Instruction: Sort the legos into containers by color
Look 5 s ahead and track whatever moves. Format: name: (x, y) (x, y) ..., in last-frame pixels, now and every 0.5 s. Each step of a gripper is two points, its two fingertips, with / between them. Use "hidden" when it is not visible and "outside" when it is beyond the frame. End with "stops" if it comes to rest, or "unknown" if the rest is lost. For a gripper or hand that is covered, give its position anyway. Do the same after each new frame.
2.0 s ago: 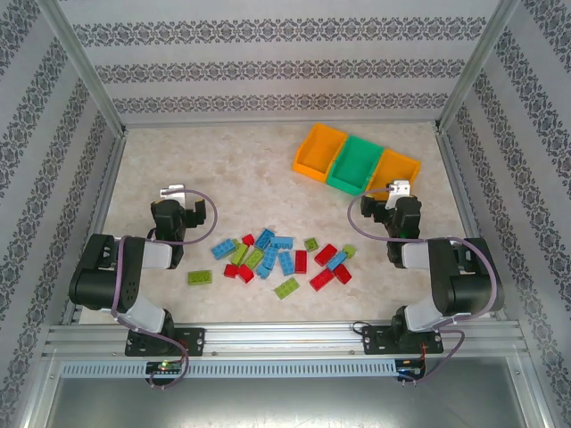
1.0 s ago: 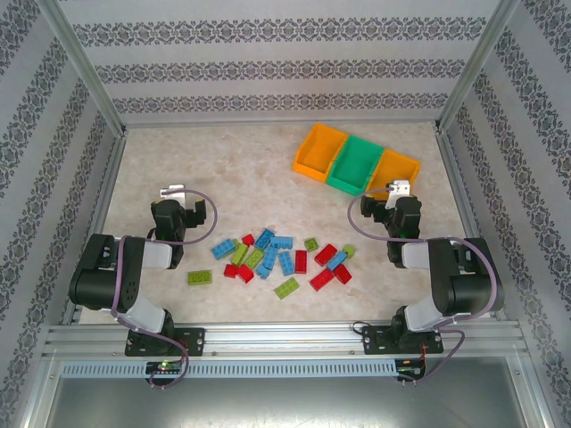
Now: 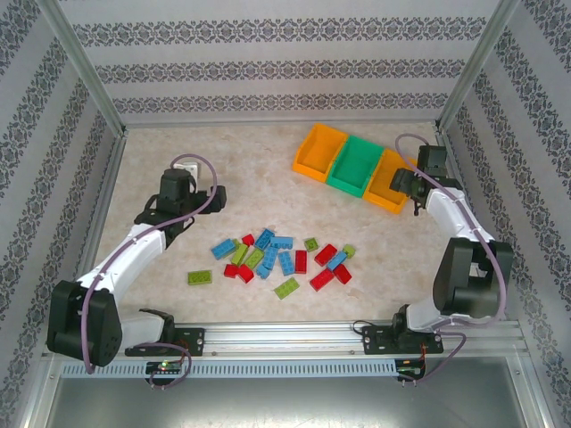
orange and green three-bin tray: (356, 167) (337, 171) (319, 176) (292, 188) stops
small green brick: (310, 244) (310, 244) (310, 244) (310, 244) (310, 244) (310, 244) hidden hidden hidden hidden (333, 193)
robot's left gripper: (188, 192)/(219, 191) (194, 194)/(225, 193) (191, 197)/(221, 195) (187, 200)/(218, 197) (185, 203)/(217, 200) (186, 204)/(217, 201) (186, 205)/(217, 201) (186, 206)/(217, 202) (188, 210)/(219, 205) (174, 249)/(204, 236) (178, 275)/(209, 263)
robot's right gripper: (400, 182)/(425, 192) (400, 191)/(413, 195) (381, 189)/(386, 190) (349, 192)/(354, 192) (342, 190)/(365, 187) (305, 236)/(324, 227) (304, 248)/(321, 241) (310, 243)/(318, 240) (330, 194)/(339, 195) (322, 193)/(335, 193) (315, 186)/(336, 188)

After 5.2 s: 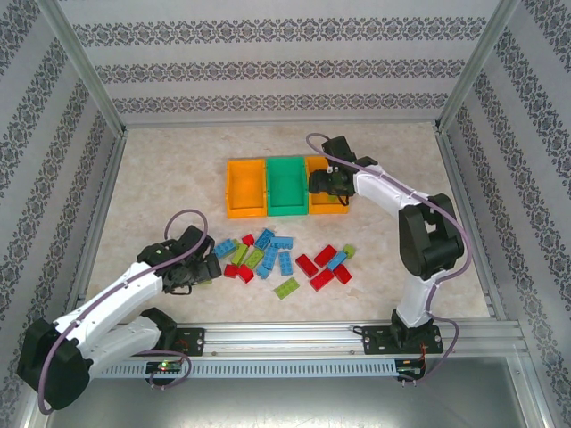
long green brick: (200, 277) hidden hidden hidden hidden hidden hidden (326, 190) (324, 193) stops
robot's left gripper: (179, 280)/(211, 270) (181, 285)/(212, 277) (188, 281)/(217, 276) (192, 282)/(215, 279) (194, 281)/(214, 278) (198, 254)/(218, 250) (282, 189)/(301, 190) (321, 180)/(338, 181) (316, 180)/(343, 181) (301, 175)/(329, 180) (293, 181)/(321, 189)
robot's right gripper: (316, 186)/(338, 188) (321, 185)/(345, 188) (338, 184)/(362, 188) (343, 185)/(367, 191) (345, 192)/(369, 198) (351, 198)/(376, 204) (357, 217)/(381, 224) (361, 228)/(384, 238) (351, 240)/(373, 250) (345, 245)/(365, 260) (343, 247)/(359, 260)

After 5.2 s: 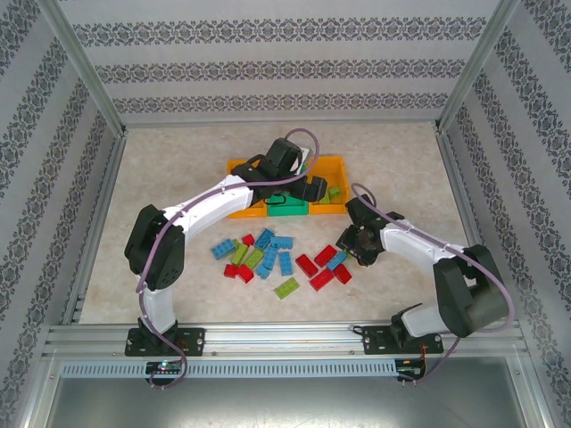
robot's left gripper: (293, 180)/(321, 188) (285, 184)/(314, 192) (258, 192)/(288, 200) (233, 209)/(265, 213) (213, 223)/(245, 221) (208, 251)/(238, 240) (208, 258)/(235, 243) (211, 255)/(234, 242) (214, 255)/(234, 243) (215, 249)/(232, 239) (217, 205)/(235, 196)
robot's right gripper: (344, 247)/(358, 257) (348, 246)/(355, 251) (336, 188)/(344, 192) (326, 173)/(337, 178) (322, 172)/(340, 180) (323, 178)/(342, 186) (323, 181)/(342, 189) (324, 181)/(343, 188) (328, 180)/(347, 188) (329, 183)/(349, 190) (326, 191)/(346, 196)

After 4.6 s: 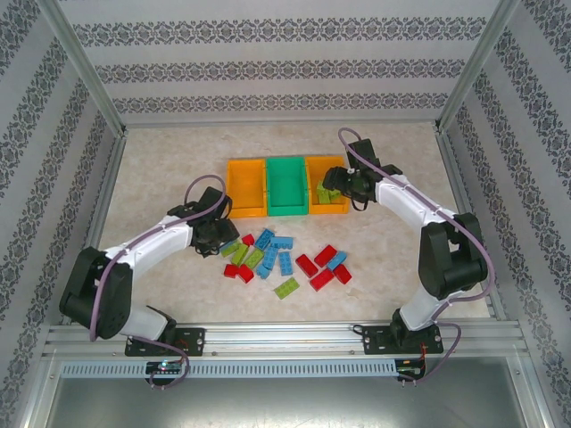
long blue brick: (224, 241) hidden hidden (250, 203) stops
long blue brick: (282, 243) (282, 243) (282, 243) (282, 243) hidden hidden hidden hidden hidden (245, 192) (246, 193)
robot's left gripper: (214, 247)/(231, 237) (220, 191)/(238, 183) (236, 182)/(256, 176) (236, 183)/(261, 175) (227, 181)/(255, 173) (223, 186)/(252, 179) (221, 187)/(250, 180) (203, 193)/(234, 185) (191, 216)/(221, 207) (195, 236)/(225, 227) (197, 233)/(226, 223)
robot's right gripper: (330, 183)/(349, 191) (323, 197)/(343, 201) (319, 219)/(340, 223) (285, 234)/(308, 237) (272, 237)/(297, 241) (272, 243)/(296, 245) (278, 241)/(298, 242) (266, 216)/(285, 217) (244, 181)/(262, 183) (237, 181)/(260, 185) (253, 199)/(277, 197)

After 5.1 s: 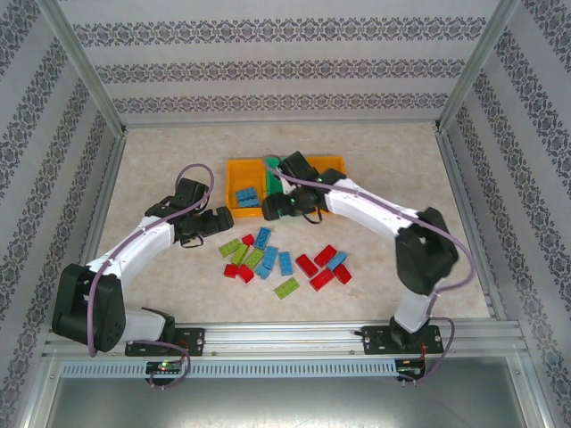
long red brick: (307, 265) (307, 265) (307, 265) (307, 262) (301, 240) (288, 199) (280, 184) stops
robot's right gripper: (269, 212)/(293, 208) (296, 260)/(314, 249) (296, 267)/(311, 256) (300, 265)/(310, 257) (301, 240)/(308, 236) (282, 189)/(289, 187) (282, 174)/(293, 173) (280, 177)/(301, 176) (279, 231)/(305, 218) (276, 284)/(301, 264) (276, 297)/(299, 278)

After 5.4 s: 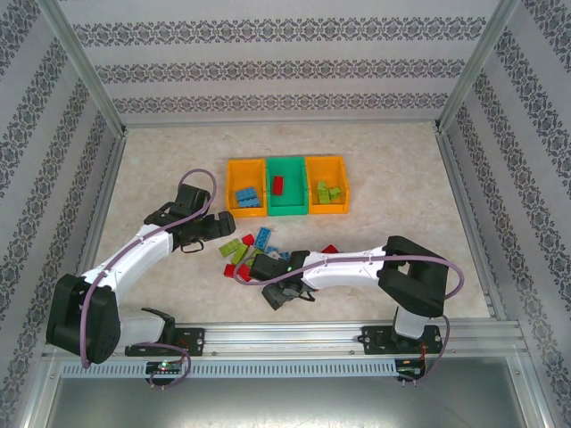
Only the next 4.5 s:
robot's right gripper: (277, 296)/(295, 282) (295, 280)/(314, 269) (319, 217)/(340, 216) (317, 171)/(337, 173) (313, 169)/(340, 171) (316, 224)/(343, 218) (307, 260)/(333, 244) (313, 265)/(337, 249) (316, 258)/(333, 248) (288, 201)/(306, 196)

